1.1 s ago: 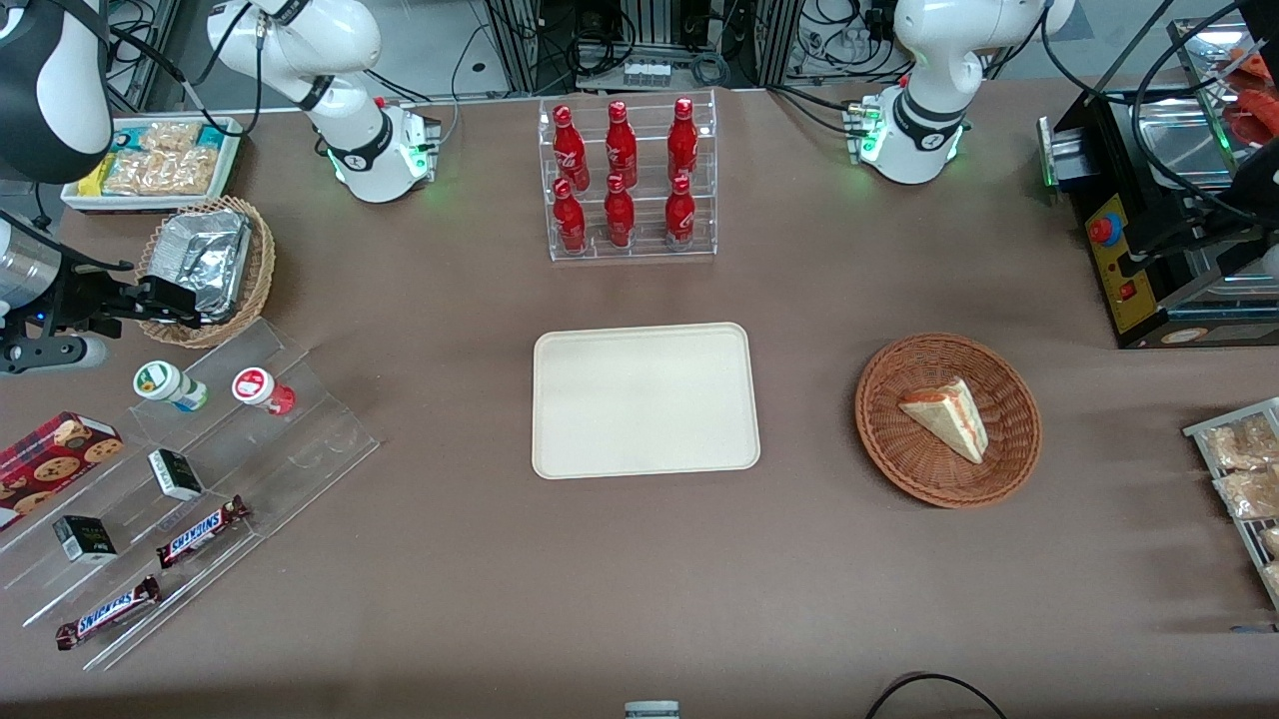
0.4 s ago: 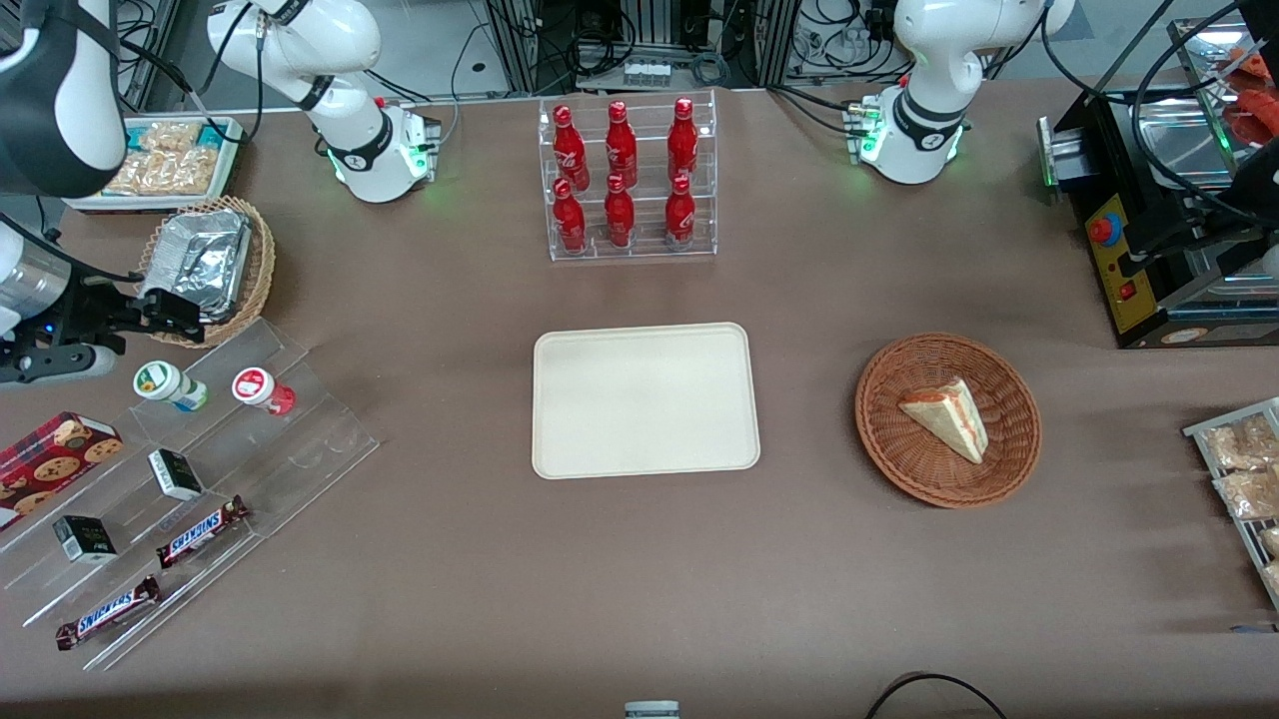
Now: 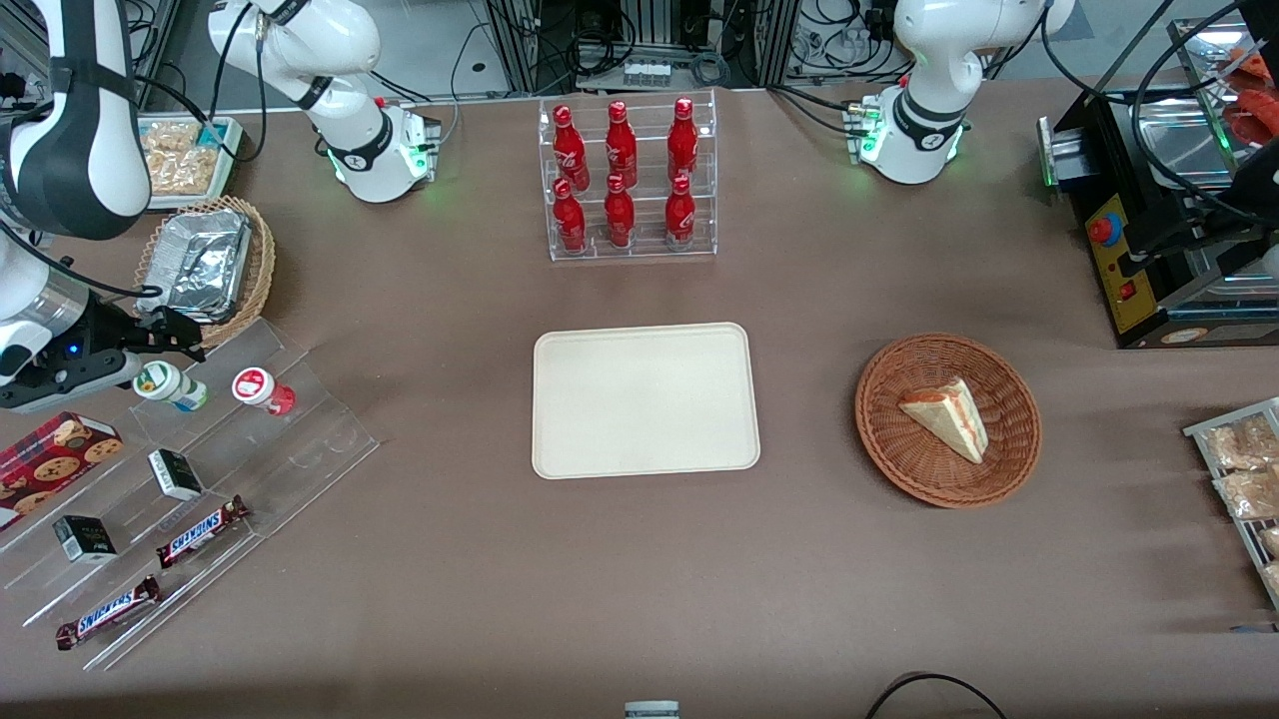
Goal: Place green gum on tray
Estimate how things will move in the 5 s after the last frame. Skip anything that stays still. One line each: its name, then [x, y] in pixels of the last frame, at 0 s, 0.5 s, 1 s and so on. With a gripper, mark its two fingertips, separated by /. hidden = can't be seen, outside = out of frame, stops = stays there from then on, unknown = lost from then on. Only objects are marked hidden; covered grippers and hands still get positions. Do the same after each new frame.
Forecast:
green gum bottle with white lid: [170, 385] [170, 385] [170, 385] [170, 385] [170, 385] [167, 385] [176, 387] [248, 391] hidden hidden hidden
gripper: [131, 382]/[199, 358] [112, 399]/[168, 355] [112, 402]/[166, 359] [128, 401]/[180, 360] [142, 401]/[187, 366] [146, 395]/[179, 370] [146, 398]/[182, 371] [265, 401]/[300, 378] [416, 392]/[451, 378] [539, 385]/[574, 378] [610, 390]/[643, 387]

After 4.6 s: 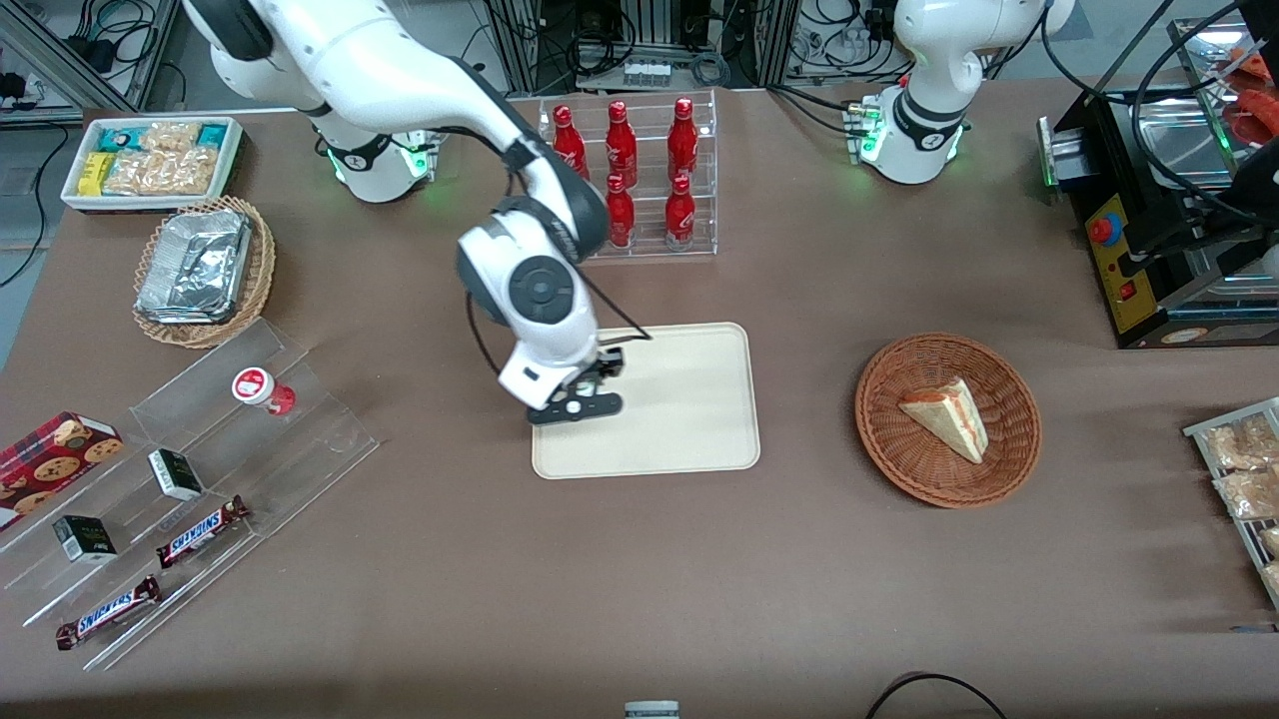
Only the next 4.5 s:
gripper: [563, 385]/[597, 380] [616, 390]/[649, 388] [617, 395]/[652, 392] [609, 397]/[661, 392] [608, 400]/[661, 393] [565, 385]/[622, 373] [432, 380]/[494, 360] [279, 425]/[343, 403] [194, 424]/[261, 409] [136, 377]/[205, 362]

